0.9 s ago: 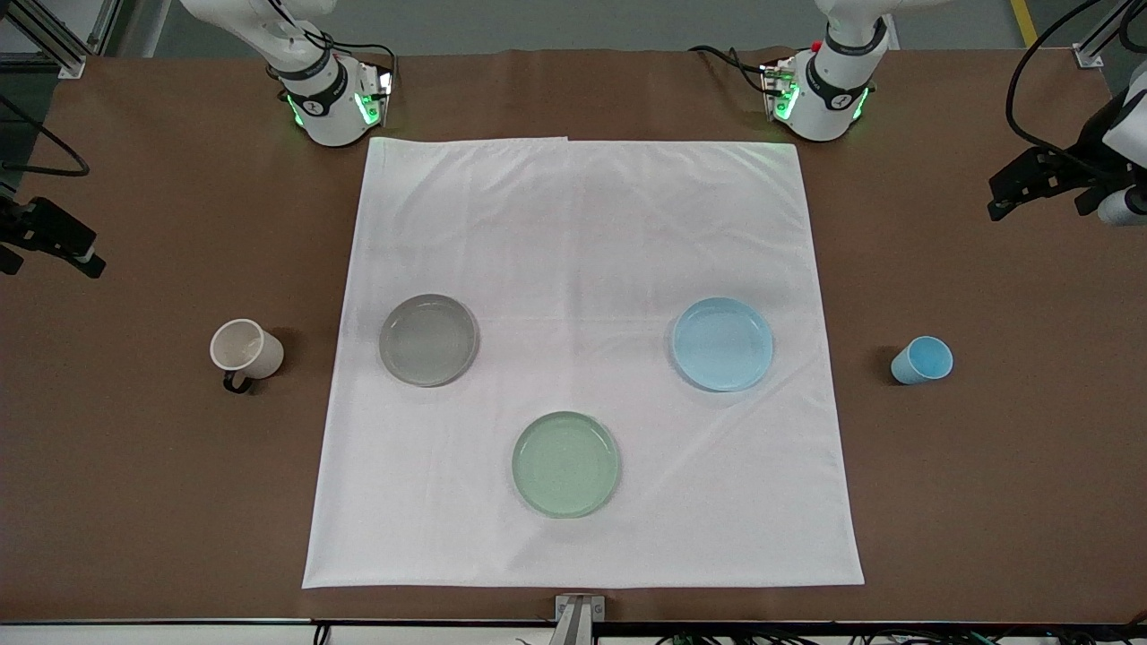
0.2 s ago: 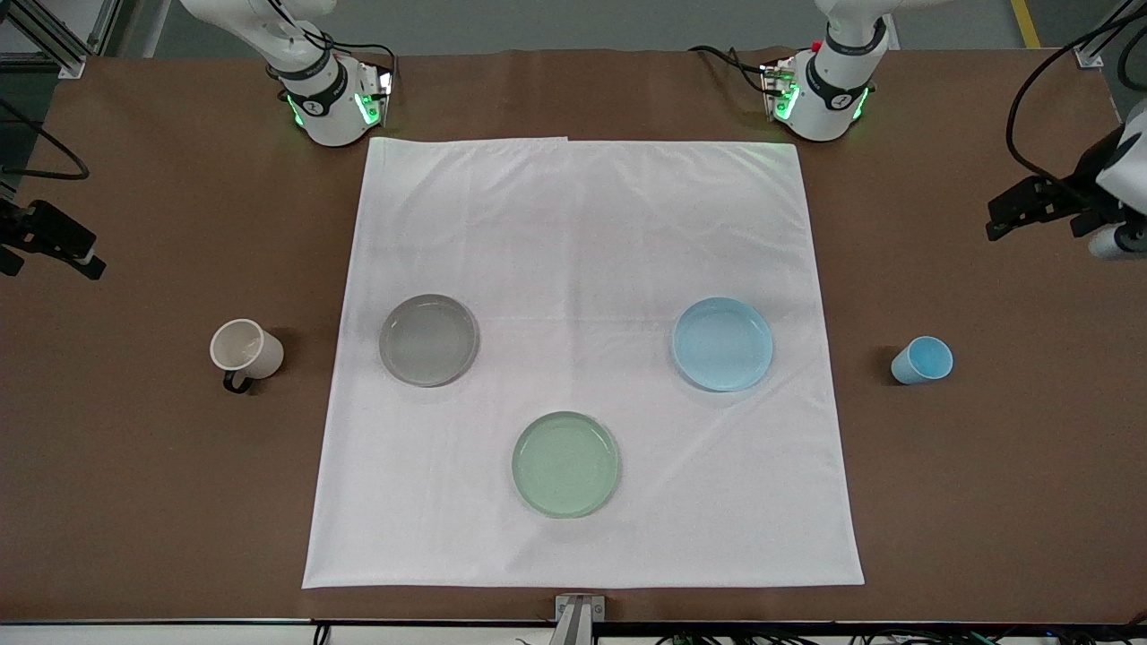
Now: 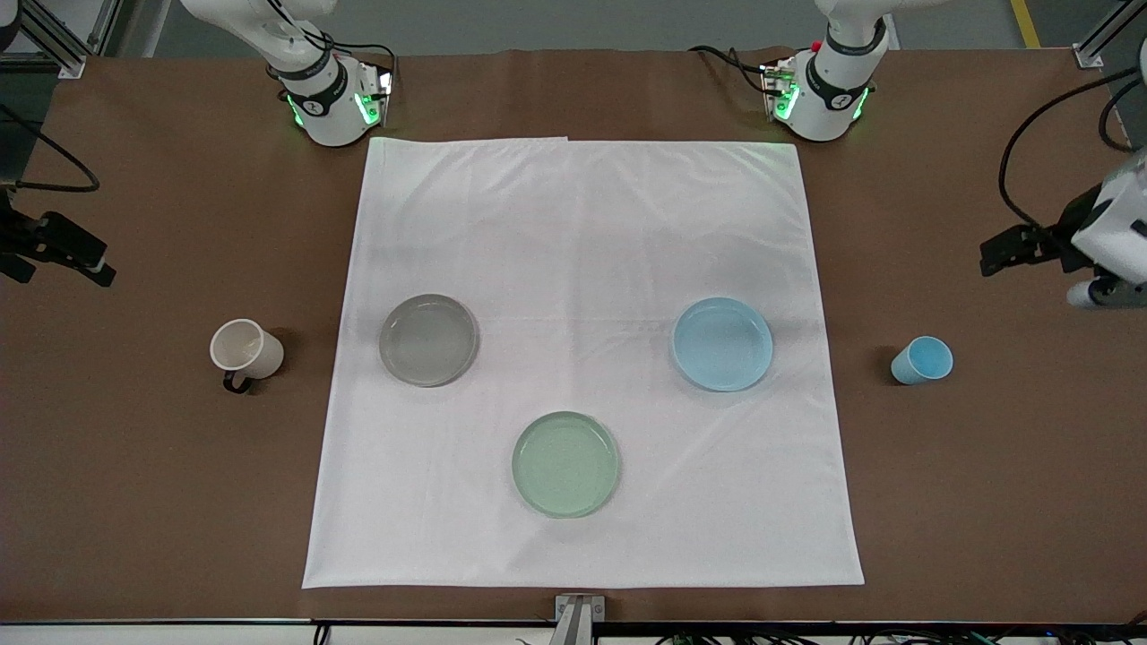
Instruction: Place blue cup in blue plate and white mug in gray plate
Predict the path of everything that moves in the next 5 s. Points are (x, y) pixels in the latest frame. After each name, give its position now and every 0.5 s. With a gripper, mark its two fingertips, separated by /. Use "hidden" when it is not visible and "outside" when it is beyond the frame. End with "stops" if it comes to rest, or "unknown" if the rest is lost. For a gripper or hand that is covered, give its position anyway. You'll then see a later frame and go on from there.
blue cup: (921, 360) (921, 360) (921, 360) (881, 354) (841, 347) (797, 340) (746, 337) (720, 335) stops
white mug with black handle: (246, 351) (246, 351) (246, 351) (246, 351) (246, 351) (246, 351) (246, 351) (262, 341) (355, 316) (412, 321) (416, 326)
robot's left gripper: (986, 271)/(1060, 267) (960, 337)/(1018, 330) (936, 357)/(977, 350) (933, 356)/(946, 354) (901, 355)/(903, 355) (810, 336)/(812, 335) (759, 331)/(761, 330) (734, 330)/(736, 329) (729, 327)/(731, 326) (731, 325)/(732, 324) (725, 332)/(745, 323)
robot's right gripper: (35, 277)/(109, 281) (116, 323)/(180, 326) (168, 406)/(222, 403) (206, 399)/(254, 397) (225, 389)/(256, 388) (222, 389)/(243, 389) (228, 388)/(239, 389) (238, 383)/(248, 383) (344, 353)/(356, 352) (406, 365)/(417, 364) (407, 368)/(417, 367)

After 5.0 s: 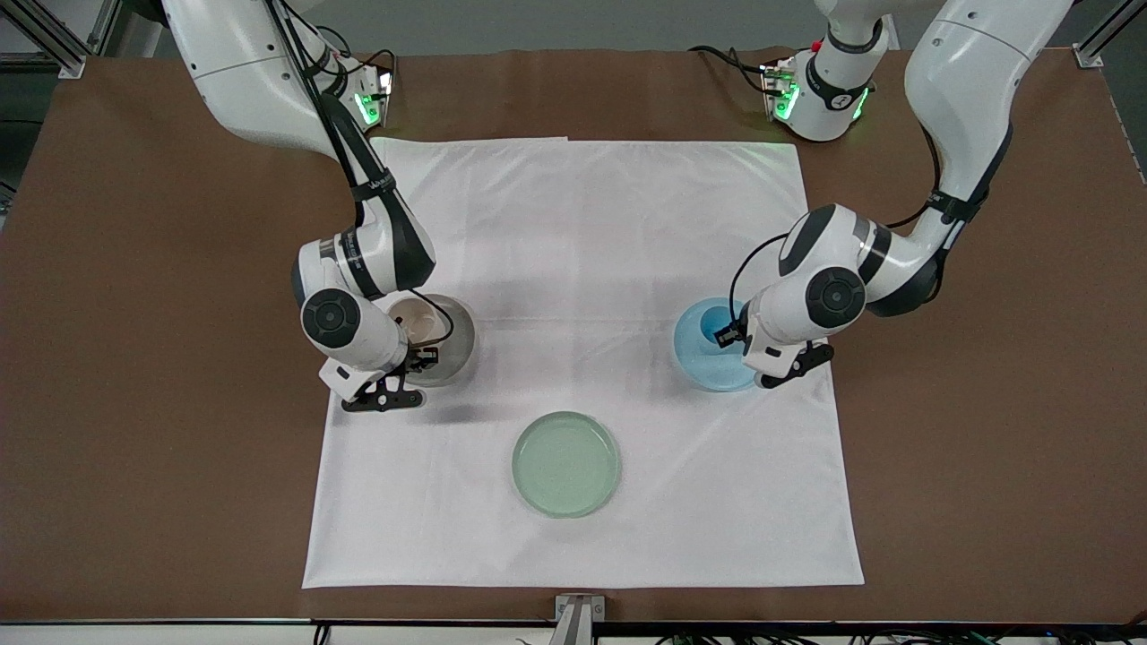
robot's left gripper: (724, 334)/(746, 323) (813, 362)/(869, 344) (956, 350)/(1022, 328) (990, 267)/(1067, 257) (973, 199)/(1046, 189) (950, 176)/(1025, 171) (944, 177)/(1020, 173) (944, 185)/(1019, 181) (951, 188)/(1026, 182) (951, 189)/(1026, 183) (952, 196)/(1028, 192)
robot's right gripper: (407, 368)/(417, 367) (409, 371)/(420, 370) (397, 366)/(424, 364) (272, 293)/(329, 295) (164, 257)/(224, 260) (96, 268)/(159, 270) (8, 267)/(85, 269) (3, 267)/(81, 269) stops

